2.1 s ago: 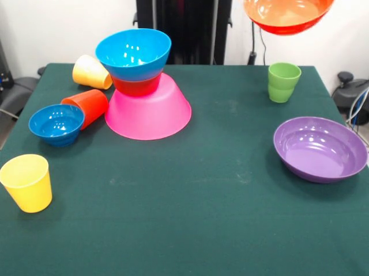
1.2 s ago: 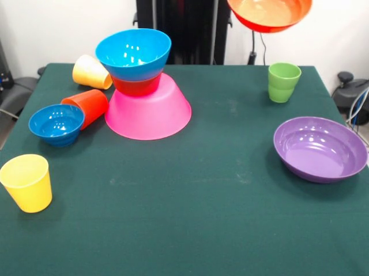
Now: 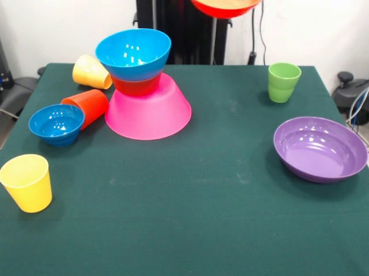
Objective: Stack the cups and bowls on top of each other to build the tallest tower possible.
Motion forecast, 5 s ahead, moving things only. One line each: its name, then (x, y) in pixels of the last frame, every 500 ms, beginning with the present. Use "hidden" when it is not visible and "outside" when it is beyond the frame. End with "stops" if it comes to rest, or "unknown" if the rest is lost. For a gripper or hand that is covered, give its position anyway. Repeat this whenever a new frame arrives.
orange shallow bowl: (226, 0) (200, 1) (195, 1) (188, 0) (177, 1) (171, 2) stops

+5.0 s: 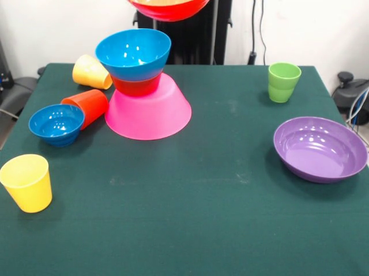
orange shallow bowl: (170, 0) (169, 0) (165, 0) (162, 0) (161, 0) (159, 0) (163, 0) (166, 0) (175, 1) (181, 6) (183, 14)

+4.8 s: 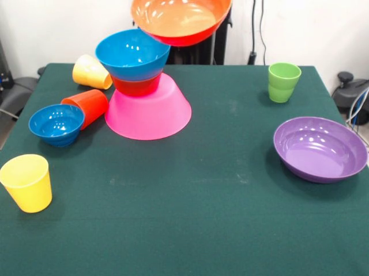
orange shallow bowl: (182, 13) (184, 16) (174, 8) (142, 1) (126, 0) (138, 1) (158, 2) stops

